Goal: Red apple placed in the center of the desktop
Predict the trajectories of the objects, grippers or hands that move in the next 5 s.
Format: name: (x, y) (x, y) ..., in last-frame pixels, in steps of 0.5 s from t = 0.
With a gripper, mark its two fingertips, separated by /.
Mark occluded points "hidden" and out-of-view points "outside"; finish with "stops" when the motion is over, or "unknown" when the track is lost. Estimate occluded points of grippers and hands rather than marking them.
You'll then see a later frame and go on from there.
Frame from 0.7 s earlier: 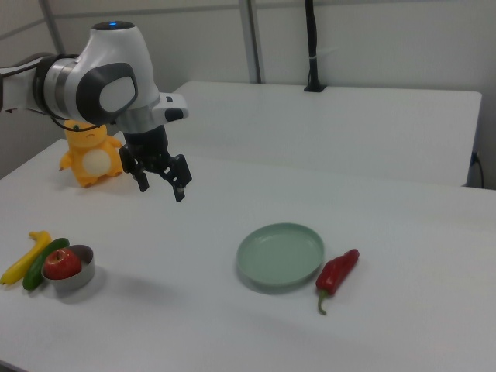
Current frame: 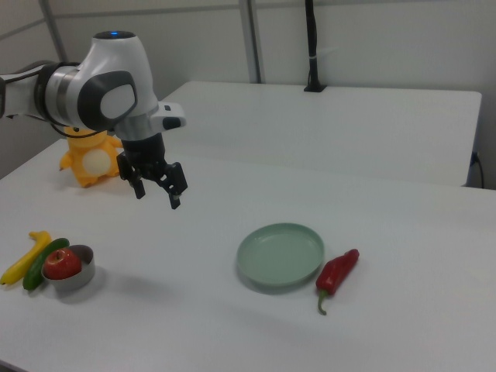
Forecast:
red apple: (62, 265) (62, 265) (62, 265) (61, 265) (60, 265) (59, 266) (59, 265) (61, 257) (68, 240) (120, 223) (173, 205)
black two-finger gripper: (140, 197)/(175, 207) (107, 207)/(142, 215) (74, 217)/(109, 224) (55, 229)/(90, 234) (48, 243)/(82, 246) (41, 256)/(73, 258) (41, 257)/(70, 260) (44, 249)/(70, 252) (51, 232)/(77, 235) (105, 216)/(128, 221) (160, 200)/(179, 206)

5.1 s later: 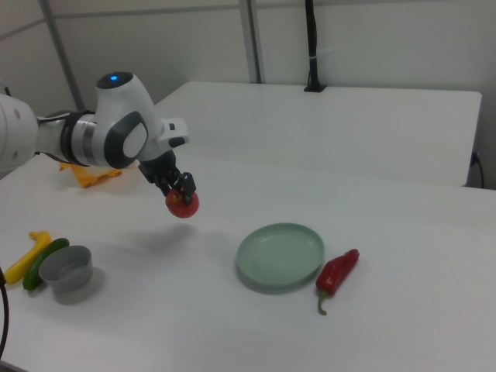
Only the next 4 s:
red apple: (182, 202) (186, 211) (189, 219) (191, 226) stops
black two-finger gripper: (170, 197)/(188, 203) (169, 204)/(191, 211) (167, 211)/(195, 218) (167, 215)/(197, 223) (166, 207)/(195, 216) (154, 195)/(184, 202) (144, 185)/(174, 191) (142, 185)/(172, 194) (140, 186)/(170, 197)

